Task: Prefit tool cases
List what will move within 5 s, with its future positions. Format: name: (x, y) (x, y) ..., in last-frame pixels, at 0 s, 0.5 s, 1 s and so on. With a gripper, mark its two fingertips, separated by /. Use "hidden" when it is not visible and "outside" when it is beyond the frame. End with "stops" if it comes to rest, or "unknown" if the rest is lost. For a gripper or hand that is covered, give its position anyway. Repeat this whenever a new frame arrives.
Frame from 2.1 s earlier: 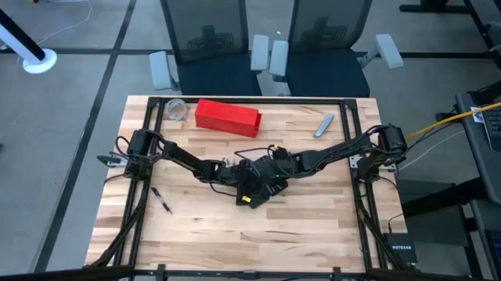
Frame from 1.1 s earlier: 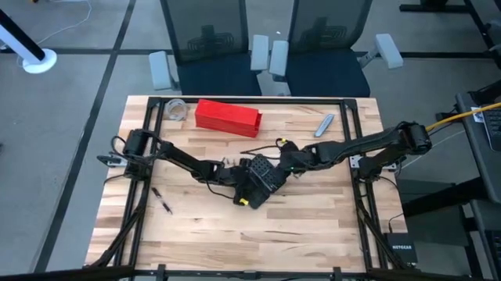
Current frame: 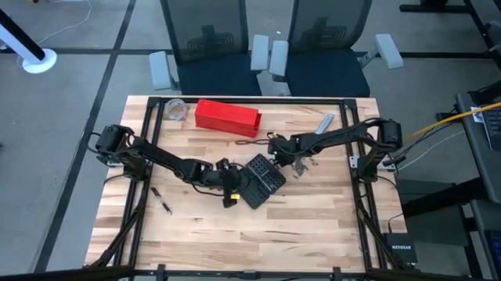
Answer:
black screwdriver bit case: (260, 181) (251, 186) (250, 187) (249, 187) (248, 187) (248, 187) (249, 187) (260, 178) (276, 176) stops
robot's left gripper: (241, 185)/(241, 185) (233, 187)/(233, 187) (244, 183)/(244, 183) (244, 178)/(244, 178) (245, 178)/(245, 178) (248, 184)/(248, 184) (249, 184)/(249, 184) (261, 181)/(261, 181) (256, 171)/(256, 171) (255, 154)/(255, 154) (262, 172)/(262, 172)
robot's right gripper: (278, 161)/(279, 161) (276, 188)/(276, 188) (274, 187)/(274, 187) (268, 185)/(268, 185) (266, 187)/(266, 187) (266, 186)/(266, 186) (266, 186)/(266, 186) (267, 188)/(267, 188) (263, 186)/(263, 186) (263, 188)/(263, 188) (273, 171)/(273, 171)

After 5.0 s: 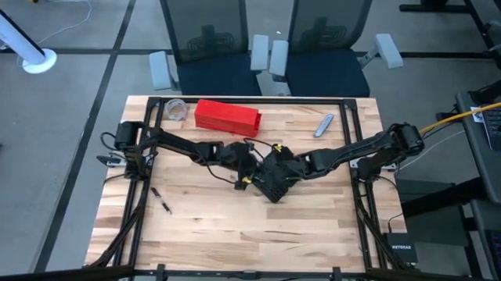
black screwdriver bit case: (276, 176) (276, 176) (276, 176) (276, 176) (276, 176) (276, 176) (276, 176) (276, 176) (276, 176) (273, 177) (261, 181)
robot's left gripper: (262, 172)/(262, 172) (249, 173)/(249, 177) (250, 171)/(253, 179) (249, 175)/(252, 182) (249, 168)/(249, 170) (206, 150)/(207, 151) (192, 149)/(195, 154) (215, 138)/(218, 146) (259, 162)/(259, 162) (258, 173)/(258, 173) (244, 194)/(244, 194)
robot's right gripper: (273, 171)/(273, 171) (278, 167)/(284, 164) (279, 168)/(286, 163) (279, 165)/(286, 161) (279, 162)/(286, 158) (276, 164)/(283, 159) (274, 168)/(280, 163) (296, 173)/(297, 172) (310, 189)/(310, 189) (301, 189)/(301, 189) (298, 183)/(298, 183)

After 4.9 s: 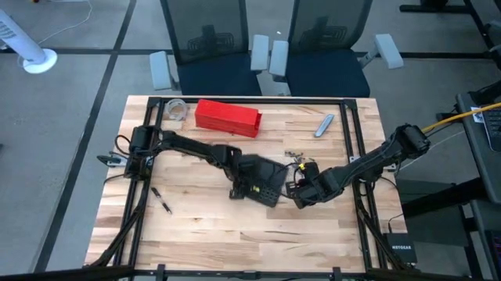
black screwdriver bit case: (261, 180) (259, 186) (259, 187) (258, 187) (260, 189) (263, 193) stops
robot's left gripper: (244, 188)/(244, 188) (242, 199)/(242, 199) (245, 182)/(245, 182) (245, 161)/(245, 161) (242, 176)/(242, 176) (241, 195)/(241, 195) (239, 181)/(239, 181) (223, 162)/(223, 162) (212, 167)/(212, 167) (212, 154)/(212, 154) (209, 158)/(209, 158)
robot's right gripper: (301, 185)/(301, 185) (291, 177)/(291, 177) (302, 169)/(302, 169) (303, 165)/(303, 165) (302, 164)/(302, 164) (302, 164)/(302, 164) (302, 164)/(302, 164) (289, 164)/(289, 164) (303, 141)/(303, 141) (306, 164)/(306, 164) (307, 148)/(307, 148)

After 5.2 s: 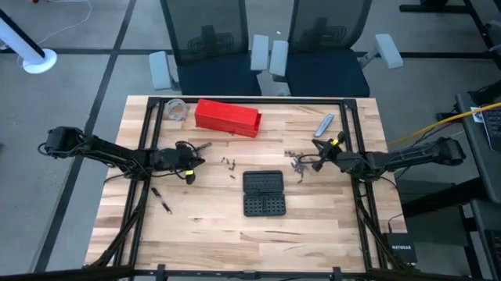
robot's left gripper: (205, 161)/(205, 161) (200, 159)/(200, 159) (194, 149)/(194, 149) stops
robot's right gripper: (313, 141)/(314, 140) (311, 142)/(311, 141) (318, 134)/(319, 133) (318, 134)/(319, 134) (318, 134)/(319, 133) (322, 127)/(322, 127) (319, 130)/(320, 129) (310, 150)/(310, 149) stops

